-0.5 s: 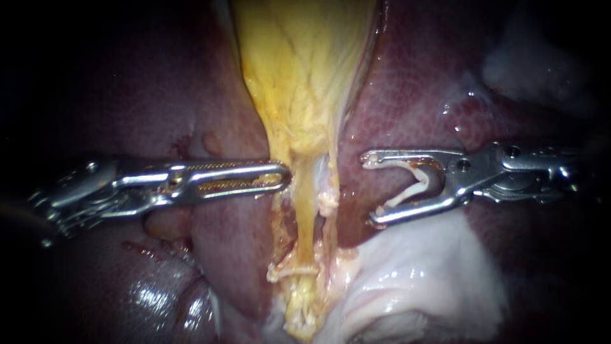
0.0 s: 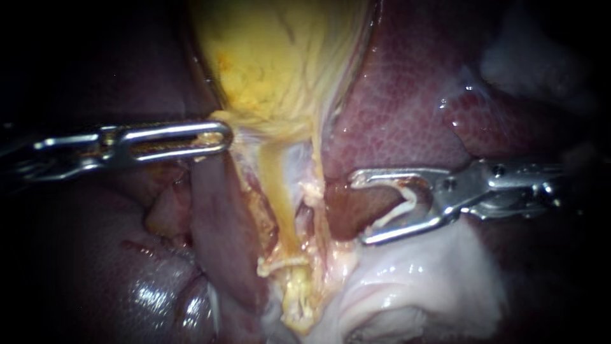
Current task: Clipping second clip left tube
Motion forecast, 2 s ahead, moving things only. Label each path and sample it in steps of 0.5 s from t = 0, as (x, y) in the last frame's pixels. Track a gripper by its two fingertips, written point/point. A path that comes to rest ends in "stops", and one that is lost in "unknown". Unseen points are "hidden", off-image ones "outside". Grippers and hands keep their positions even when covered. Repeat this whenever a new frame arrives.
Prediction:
white surgical clip: (391, 205) (316, 248) (309, 248) (290, 263) (278, 269)
right gripper: (350, 178)/(362, 241) (285, 223)/(288, 278) (286, 224)/(280, 278) (265, 250)/(262, 287) (245, 270)/(248, 282)

